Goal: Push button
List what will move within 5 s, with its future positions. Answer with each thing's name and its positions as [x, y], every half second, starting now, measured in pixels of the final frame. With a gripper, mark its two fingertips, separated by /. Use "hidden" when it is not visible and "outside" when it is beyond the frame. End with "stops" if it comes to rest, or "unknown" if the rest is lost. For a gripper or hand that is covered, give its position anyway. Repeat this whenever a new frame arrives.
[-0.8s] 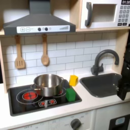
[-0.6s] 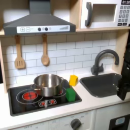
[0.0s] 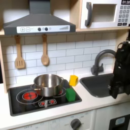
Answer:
gripper: [114, 97]/[125, 93] [101, 92]/[110, 89] [89, 83]/[90, 83] [78, 75]/[78, 75] [69, 66]/[69, 66] [59, 56]/[59, 56] [55, 50]/[55, 50] [51, 44]/[51, 44] [49, 38]/[49, 38] [47, 35]/[47, 35] [45, 34]/[45, 34]

